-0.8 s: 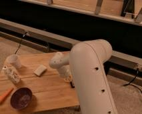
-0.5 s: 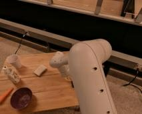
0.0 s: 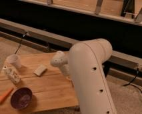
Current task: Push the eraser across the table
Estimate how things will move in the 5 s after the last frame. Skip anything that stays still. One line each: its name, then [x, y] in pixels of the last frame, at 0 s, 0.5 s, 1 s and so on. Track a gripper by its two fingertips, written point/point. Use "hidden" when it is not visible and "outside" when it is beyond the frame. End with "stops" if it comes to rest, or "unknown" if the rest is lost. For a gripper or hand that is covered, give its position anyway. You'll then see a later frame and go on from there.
black eraser: hidden [78, 83] [81, 83] [81, 83] hidden hidden hidden hidden hidden hidden [90, 102]
robot's right gripper: [73, 80]/[73, 79] [73, 81]/[73, 81] [76, 82]/[77, 81] [76, 78]/[77, 78] [74, 78]/[75, 78] [73, 79]/[74, 79] [73, 80]/[73, 80] [74, 81]/[75, 80] [76, 81]/[76, 81] [79, 81]/[80, 80] [97, 86]/[98, 86]

